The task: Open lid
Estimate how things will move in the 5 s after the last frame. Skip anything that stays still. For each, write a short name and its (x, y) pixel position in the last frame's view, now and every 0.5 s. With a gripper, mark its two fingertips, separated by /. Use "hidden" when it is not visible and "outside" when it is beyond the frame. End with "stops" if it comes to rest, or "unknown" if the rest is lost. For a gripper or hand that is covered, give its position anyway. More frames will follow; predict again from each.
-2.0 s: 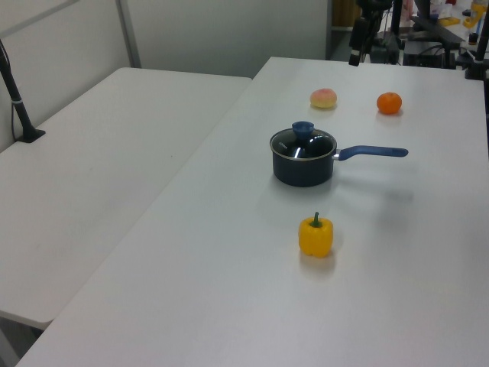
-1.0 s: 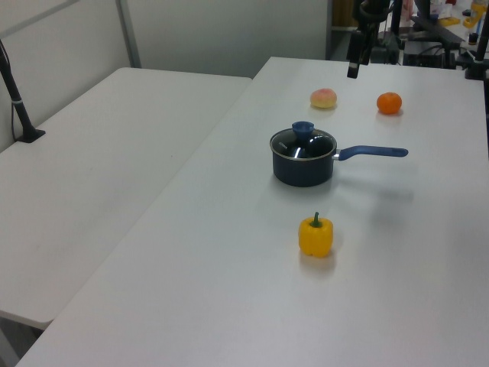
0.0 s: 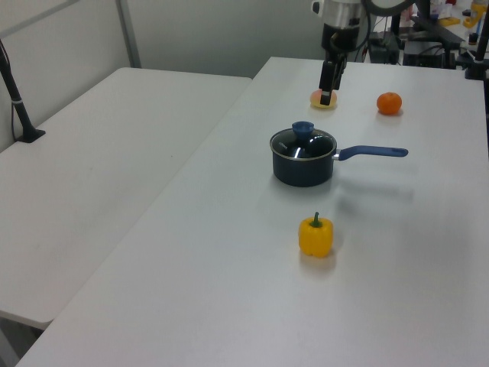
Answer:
glass pot lid with blue knob: (303, 142) (303, 142) (303, 142) (303, 142) (303, 142) (302, 142) (302, 134) (306, 117) (333, 90) (375, 78) (409, 101)
gripper: (334, 90)/(325, 104) (314, 106)/(308, 121) (310, 111)/(305, 128) (307, 120)/(302, 137) (306, 124)/(302, 139) (305, 128)/(302, 139) (302, 124)/(299, 136) (308, 104)/(305, 115) (336, 74)/(334, 86) (378, 62)/(374, 74) (409, 84)/(408, 97)

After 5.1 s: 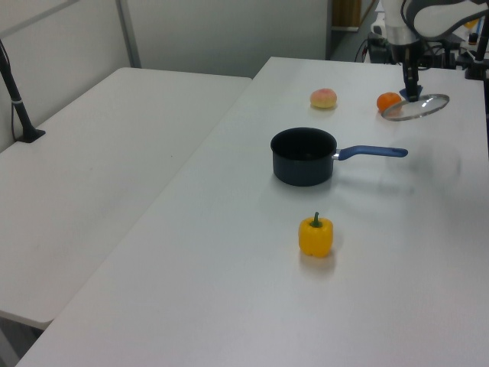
glass pot lid with blue knob: (415, 106) (421, 131) (403, 147) (400, 152) stops
gripper: (413, 89)/(413, 102) (419, 113)/(420, 127) (403, 131)/(400, 146) (402, 134)/(399, 149) (403, 129)/(399, 151) (404, 119)/(399, 144) (397, 91)/(385, 112) (385, 67)/(371, 80) (382, 59)/(369, 69) (374, 53)/(363, 64) (364, 51)/(359, 63)

